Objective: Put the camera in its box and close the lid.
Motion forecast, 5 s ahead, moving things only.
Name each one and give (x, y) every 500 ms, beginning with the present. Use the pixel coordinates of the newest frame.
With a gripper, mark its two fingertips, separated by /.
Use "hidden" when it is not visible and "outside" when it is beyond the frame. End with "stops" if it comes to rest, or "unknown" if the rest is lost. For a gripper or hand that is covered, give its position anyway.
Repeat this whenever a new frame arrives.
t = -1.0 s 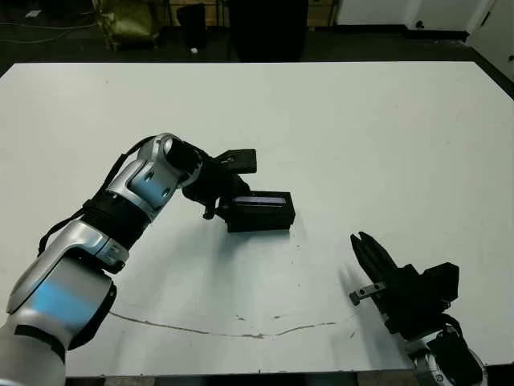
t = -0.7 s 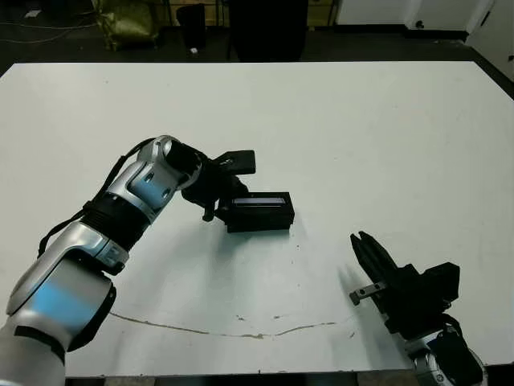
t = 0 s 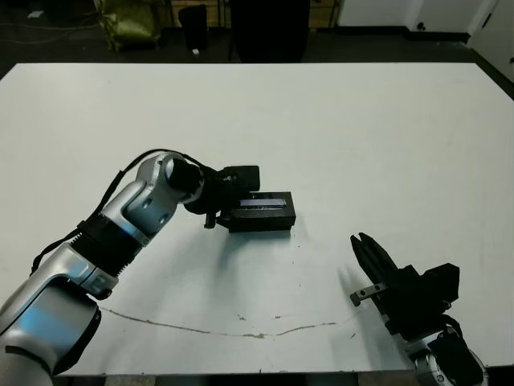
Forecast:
left gripper: (247, 228)/(249, 198) (251, 236)/(248, 189) (251, 236)/(247, 188) (244, 234)/(240, 185) (219, 238)/(213, 187) (195, 222)/(187, 182) (203, 161)/(195, 151) (250, 171)/(243, 167) (273, 200)/(268, 196) (278, 211)/(272, 207) (253, 196)/(247, 192)

